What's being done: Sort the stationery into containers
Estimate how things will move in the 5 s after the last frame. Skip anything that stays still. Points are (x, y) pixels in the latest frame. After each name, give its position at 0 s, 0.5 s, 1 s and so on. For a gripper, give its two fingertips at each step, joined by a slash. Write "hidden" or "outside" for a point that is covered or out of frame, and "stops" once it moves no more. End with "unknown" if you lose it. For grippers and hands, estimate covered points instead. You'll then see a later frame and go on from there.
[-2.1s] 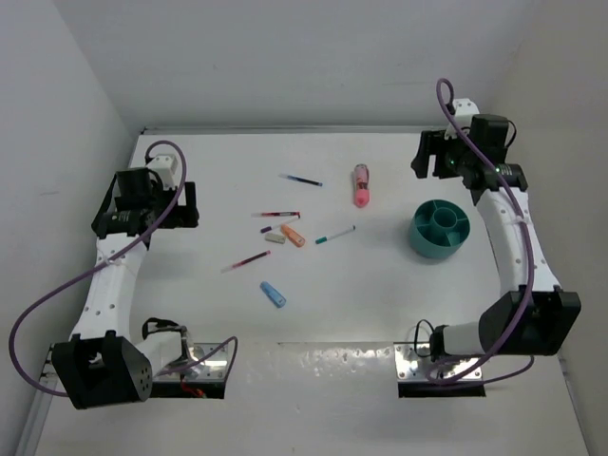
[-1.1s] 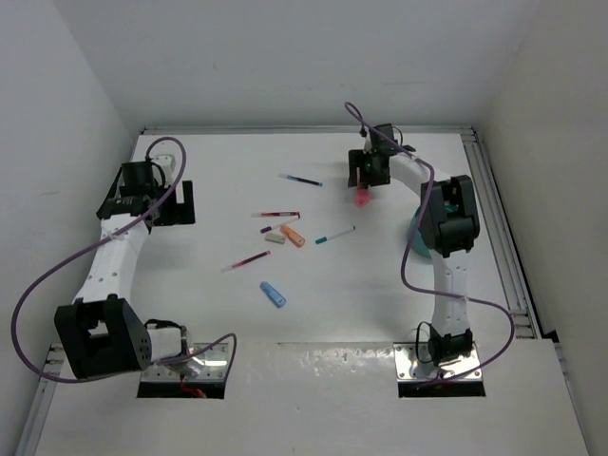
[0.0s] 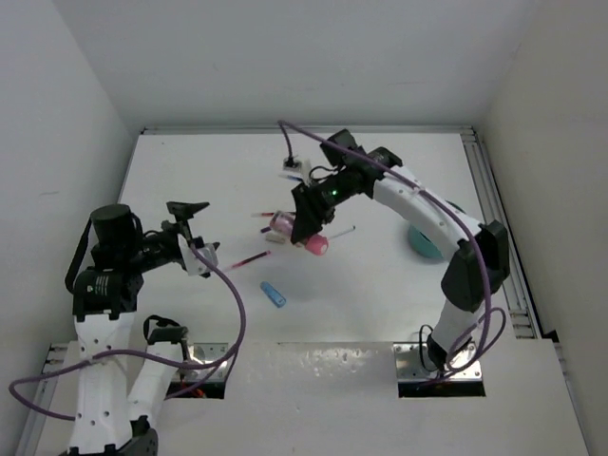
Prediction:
pink-capped clear tube: (298, 234) (295, 252) (303, 238) (302, 249) (302, 251) (300, 251) (297, 237) (296, 196) (292, 188) (292, 188) (326, 182)
robot's left gripper: (210, 203)/(220, 241) (251, 212)/(241, 247) (285, 219)/(275, 252) (282, 219)/(275, 251) (287, 227)/(279, 258) (290, 232)/(283, 255) (283, 227)/(286, 249) (271, 197)/(286, 214) (271, 194)/(286, 209) (272, 192)/(287, 207) (265, 185)/(291, 210)
robot's right gripper: (293, 239)/(298, 233) (289, 255)/(293, 251) (293, 241)/(297, 241) (291, 255)/(295, 253) (290, 257)/(293, 255) (288, 254)/(292, 252) (334, 144)/(342, 143) (337, 164)/(341, 169) (301, 170)/(312, 181) (293, 178)/(298, 183) (308, 174)/(314, 179)

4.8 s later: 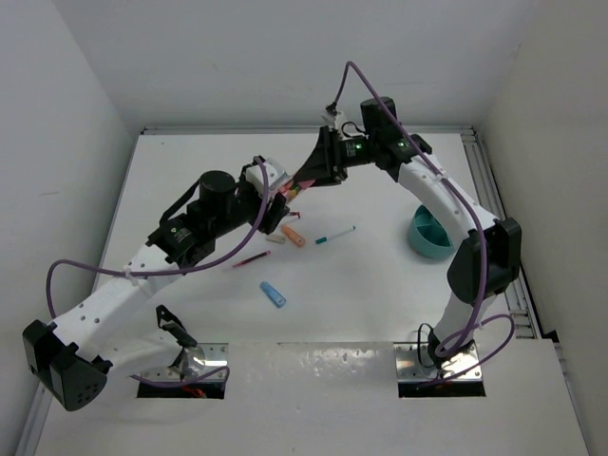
pink-capped clear tube: (294, 187) (397, 172) (453, 200) (461, 202) (458, 198) (453, 206) (450, 216) (447, 220) stops
robot's left gripper: (270, 190)/(289, 208) (249, 165)/(277, 191) (243, 180)/(270, 202) (241, 194)/(268, 214) (236, 197)/(264, 216) (235, 197)/(263, 216) (233, 197)/(261, 215) (234, 217)/(252, 233) (236, 240)/(247, 253) (253, 249)/(260, 259) (258, 252)/(261, 255)
robot's right gripper: (296, 178)/(301, 183) (402, 159)/(413, 160) (461, 189)/(476, 187) (458, 194)/(472, 192) (453, 190)/(467, 187) (452, 196)/(466, 192) (447, 210)/(461, 207) (444, 214)/(458, 211) (430, 201)/(447, 197) (413, 201)/(427, 199) (410, 200)/(423, 198)

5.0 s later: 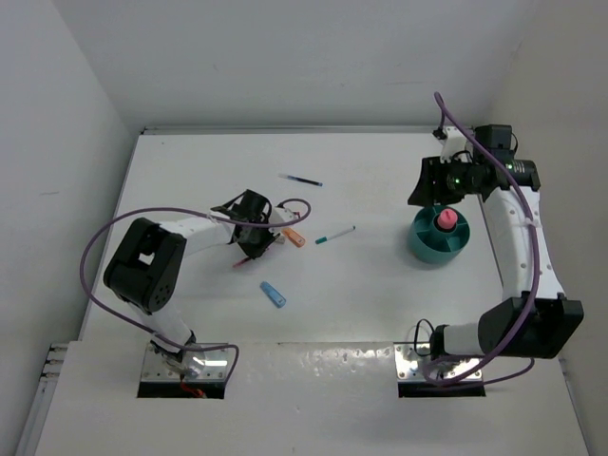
pink gel pen: (246, 261) (252, 255) (265, 255) (276, 264) (285, 270) (290, 271) (297, 263) (330, 231) (414, 203) (429, 199) (427, 207)
robot's left gripper: (258, 252)/(261, 255) (266, 220)/(267, 223) (277, 260)/(276, 262) (284, 285)/(283, 285) (291, 290)/(290, 291) (295, 292)/(294, 293) (297, 288)/(296, 289) (299, 259)/(290, 273) (290, 173)/(302, 214) (274, 182)/(293, 217) (256, 185)/(280, 212)
robot's right gripper: (410, 200)/(423, 198) (386, 200)/(397, 201) (349, 210)/(356, 217) (310, 229)/(315, 236) (291, 243)/(297, 246) (284, 246)/(292, 247) (284, 256)/(284, 256) (333, 200)/(334, 199) (415, 188)/(417, 188) (430, 183)/(433, 183) (422, 191)/(432, 189)

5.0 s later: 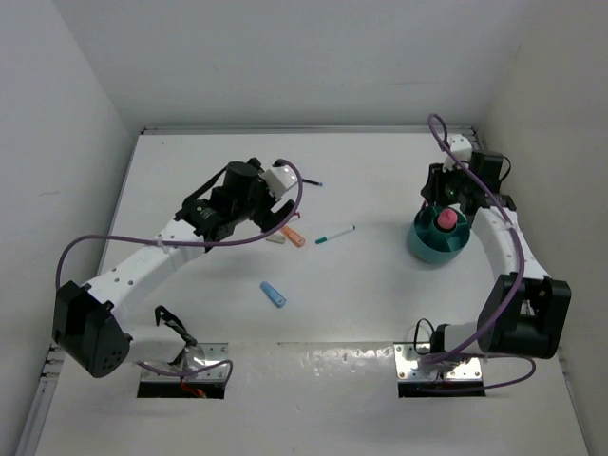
red gel pen: (275, 215) (275, 215) (275, 215) (275, 215) (275, 215) (275, 212) (282, 201) (292, 219) (304, 273) (312, 294) (314, 293)
robot's left gripper: (256, 185)/(279, 212) (262, 189)/(272, 203) (265, 192)/(270, 202) (270, 198)/(274, 210) (278, 207)/(281, 218) (280, 211)/(281, 215) (275, 209)/(275, 210) (294, 257)/(294, 257) (305, 294)/(305, 294) (314, 300)/(313, 300) (316, 297)/(315, 297)
robot's right gripper: (422, 191)/(432, 189) (422, 168)/(439, 166) (419, 170)/(434, 170) (416, 176)/(432, 176) (416, 179)/(432, 178) (416, 179)/(431, 178) (407, 187)/(422, 185) (375, 206)/(385, 205) (327, 253)/(332, 255) (309, 267)/(315, 266) (306, 268)/(307, 268)

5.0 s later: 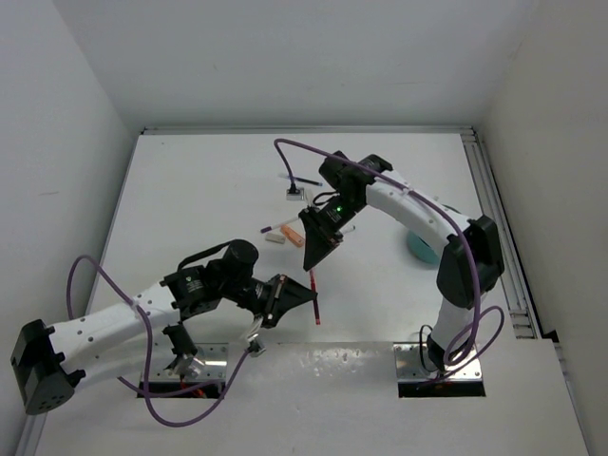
red gel pen: (314, 293) (347, 258) (420, 195) (434, 203) (431, 211) stops
blue gel pen: (301, 180) (301, 180) (301, 180) (301, 180) (301, 180) (301, 180) (301, 180) (301, 180) (302, 189) (303, 199) (315, 193)
robot's left gripper: (316, 297)/(315, 297) (319, 294)/(307, 297) (317, 228)/(308, 259) (283, 185)/(301, 214) (276, 163)/(294, 188) (285, 169)/(291, 185) (287, 161)/(294, 179) (293, 169)/(300, 182) (300, 190)/(301, 192) (292, 205)/(293, 207) (306, 176)/(307, 177)
robot's right gripper: (306, 268)/(307, 268) (333, 240)/(334, 240) (429, 175)/(430, 175) (441, 181)/(443, 181) (429, 185)/(447, 184) (427, 163)/(449, 165) (421, 171)/(442, 173) (420, 176)/(441, 179) (418, 175)/(438, 178) (407, 180)/(425, 182) (379, 182)/(396, 180)

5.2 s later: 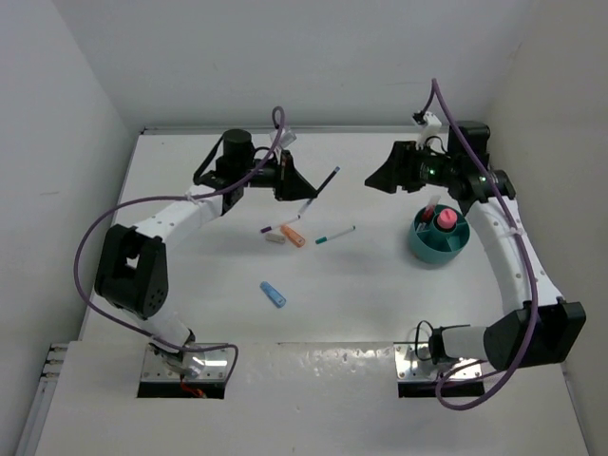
blue gel pen: (319, 191) (329, 188) (335, 186) (345, 193) (330, 230) (320, 253) (318, 263) (317, 269) (321, 275) (331, 210) (338, 223)
robot's left gripper: (316, 192)/(317, 193) (330, 192)/(331, 193) (333, 188)/(334, 189) (305, 173)/(312, 193) (293, 255)/(285, 271) (313, 260)/(305, 265) (321, 261)/(314, 264) (325, 265)/(322, 267) (328, 272)/(327, 273) (342, 209)/(342, 214) (342, 229)/(342, 232)
robot's right gripper: (366, 180)/(383, 177) (340, 178)/(354, 178) (339, 171)/(340, 171) (350, 177)/(351, 177) (324, 227)/(325, 228) (317, 240)/(317, 241) (314, 250)/(314, 250) (313, 253)/(313, 254) (313, 235)/(319, 232) (377, 169)/(386, 163) (356, 204)/(360, 189)

